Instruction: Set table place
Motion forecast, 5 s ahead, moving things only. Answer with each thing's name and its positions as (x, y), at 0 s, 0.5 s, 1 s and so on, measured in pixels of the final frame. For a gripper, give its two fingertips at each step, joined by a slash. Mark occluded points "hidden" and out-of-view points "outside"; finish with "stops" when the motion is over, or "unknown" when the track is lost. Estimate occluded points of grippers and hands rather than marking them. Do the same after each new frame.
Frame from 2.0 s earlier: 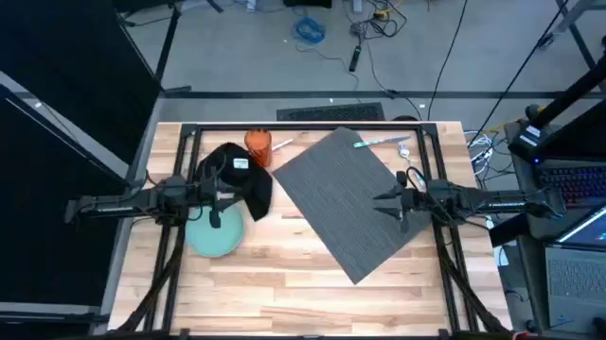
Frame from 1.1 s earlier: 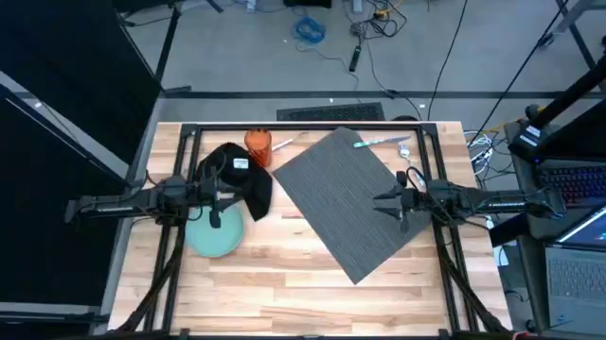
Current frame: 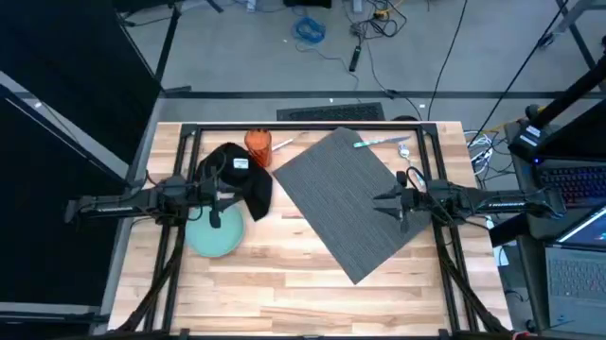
gray woven placemat: (350, 202) (350, 202) (350, 202) (350, 202) (350, 202) (350, 202) (350, 202) (352, 204) (355, 212) (351, 229) (344, 242)
left gripper: (243, 189)/(243, 197) (243, 189)/(243, 197) (239, 177)/(237, 186) (223, 141)/(224, 150) (276, 134)/(276, 143) (305, 176)/(306, 183) (294, 179)/(294, 186) (288, 183)/(287, 187) (285, 197)/(284, 200) (278, 224)/(276, 226) (269, 243)/(267, 246)
right gripper: (372, 198)/(373, 209) (372, 198)/(373, 209) (375, 185)/(374, 195) (405, 144)/(401, 154) (388, 129)/(381, 136) (356, 134)/(351, 144) (355, 127)/(350, 135) (358, 125)/(353, 133) (358, 128)/(353, 136) (366, 156)/(363, 165) (382, 201)/(384, 210)

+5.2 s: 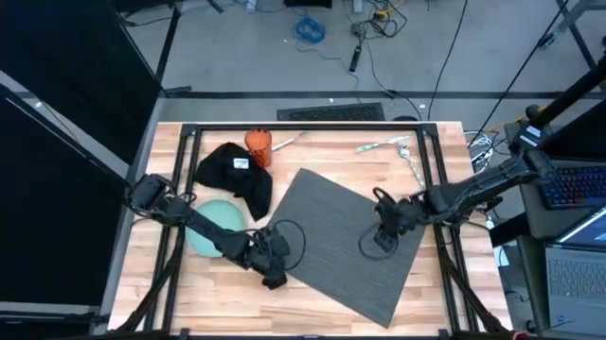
gray woven placemat: (342, 245) (339, 246) (333, 252) (325, 257) (316, 262) stops
left gripper: (267, 247)/(265, 250) (264, 251)/(262, 254) (259, 264)/(257, 267) (254, 279)/(250, 283) (249, 294)/(244, 299) (258, 289)/(249, 298) (259, 268)/(248, 281) (237, 256)/(225, 269) (227, 252)/(213, 265) (213, 243)/(200, 256) (204, 243)/(195, 252)
right gripper: (389, 219)/(393, 228) (401, 232)/(405, 240) (398, 239)/(400, 243) (390, 237)/(391, 241) (381, 233)/(382, 237) (367, 230)/(371, 238) (344, 230)/(348, 240) (330, 224)/(333, 235) (327, 212)/(329, 225) (325, 208)/(327, 221) (321, 206)/(322, 218)

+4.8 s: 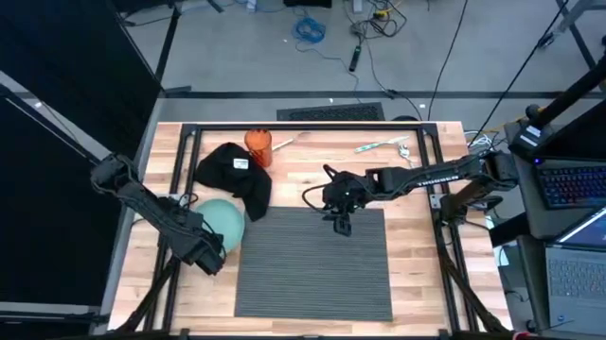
mint green plate: (215, 228) (212, 230) (212, 230) (215, 237) (219, 244) (225, 247) (238, 245) (253, 248) (274, 257) (299, 269) (318, 280)
left gripper: (207, 241)/(195, 253) (200, 246)/(194, 251) (197, 246)/(194, 248) (199, 247)/(196, 249) (201, 248)/(198, 251) (206, 248)/(204, 251) (215, 246)/(213, 250) (227, 248)/(225, 252) (248, 253)/(246, 257) (273, 259)/(271, 263) (292, 265)/(290, 269)
right gripper: (321, 207)/(323, 219) (320, 204)/(322, 216) (321, 201)/(323, 213) (322, 202)/(324, 214) (323, 203)/(325, 215) (324, 203)/(325, 214) (323, 200)/(324, 212) (339, 182)/(338, 194) (359, 170)/(357, 182) (375, 170)/(372, 181) (388, 169)/(384, 180)

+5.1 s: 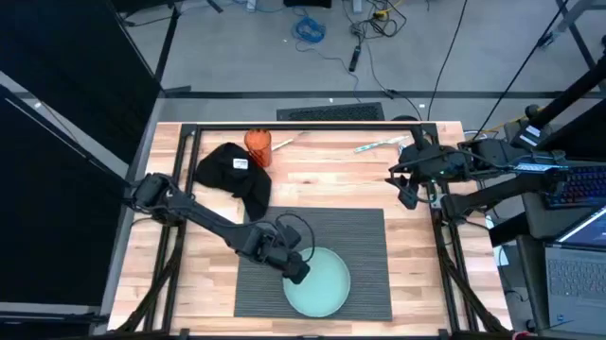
black cloth napkin: (238, 177) (238, 177) (238, 177) (238, 177) (238, 177) (238, 177) (238, 177) (238, 177) (238, 177) (245, 182) (248, 185)
left gripper: (292, 266)/(290, 270) (290, 270)/(287, 274) (290, 271)/(286, 277) (290, 263)/(283, 274) (280, 236)/(273, 250) (244, 209)/(238, 225) (231, 194)/(226, 212) (233, 193)/(227, 212) (233, 193)/(227, 212) (233, 193)/(227, 212) (242, 195)/(237, 213)
right gripper: (388, 169)/(384, 180) (388, 169)/(384, 180) (388, 169)/(384, 180) (388, 169)/(384, 180) (381, 170)/(378, 182) (346, 176)/(343, 187) (280, 181)/(278, 191) (256, 180)/(257, 192) (258, 183)/(259, 189) (268, 186)/(269, 191) (283, 176)/(283, 183)

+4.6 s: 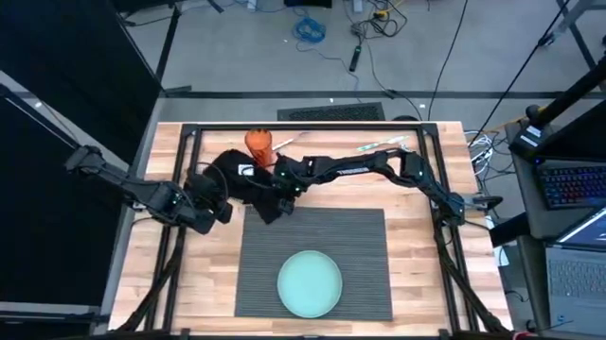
black cloth napkin: (246, 183) (249, 185) (252, 188) (255, 190) (255, 190) (255, 190) (255, 190) (255, 190) (255, 190) (256, 191) (263, 198)
left gripper: (233, 193)/(227, 212) (244, 195)/(240, 214) (256, 198)/(252, 216) (267, 200)/(264, 218) (270, 198)/(267, 216) (273, 195)/(270, 214) (268, 190)/(265, 209) (261, 189)/(258, 207) (256, 194)/(254, 207) (257, 202)/(256, 206) (262, 198)/(262, 202)
right gripper: (270, 187)/(271, 192) (287, 174)/(286, 180) (303, 161)/(302, 169) (320, 147)/(317, 158) (324, 140)/(321, 150) (329, 132)/(325, 142) (330, 129)/(326, 139) (330, 130)/(326, 140) (330, 131)/(326, 142) (329, 130)/(326, 141) (328, 136)/(325, 147)

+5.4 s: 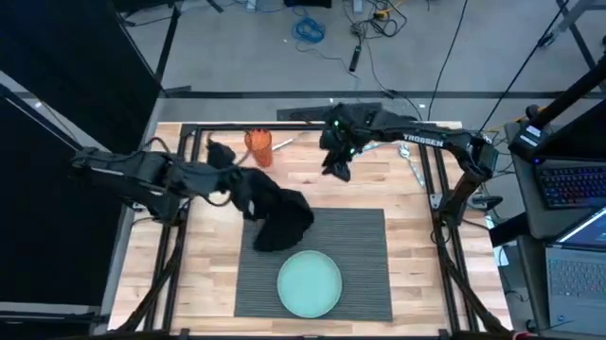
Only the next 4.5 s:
black cloth napkin: (275, 209) (275, 206) (274, 205) (274, 205) (273, 205) (270, 203) (266, 201) (271, 197) (292, 175) (288, 170)
left gripper: (256, 175)/(256, 178) (252, 166)/(252, 170) (250, 164)/(250, 168) (250, 165)/(250, 169) (250, 164)/(250, 168) (245, 159)/(245, 163) (239, 154)/(239, 158) (239, 154)/(239, 158) (259, 143)/(259, 146) (256, 143)/(256, 147)
right gripper: (323, 163)/(322, 174) (297, 179)/(299, 189) (287, 185)/(294, 194) (286, 185)/(297, 196) (285, 188)/(297, 199) (289, 203)/(296, 210) (293, 218)/(294, 221) (300, 209)/(302, 212) (336, 171)/(337, 174) (347, 157)/(348, 160)

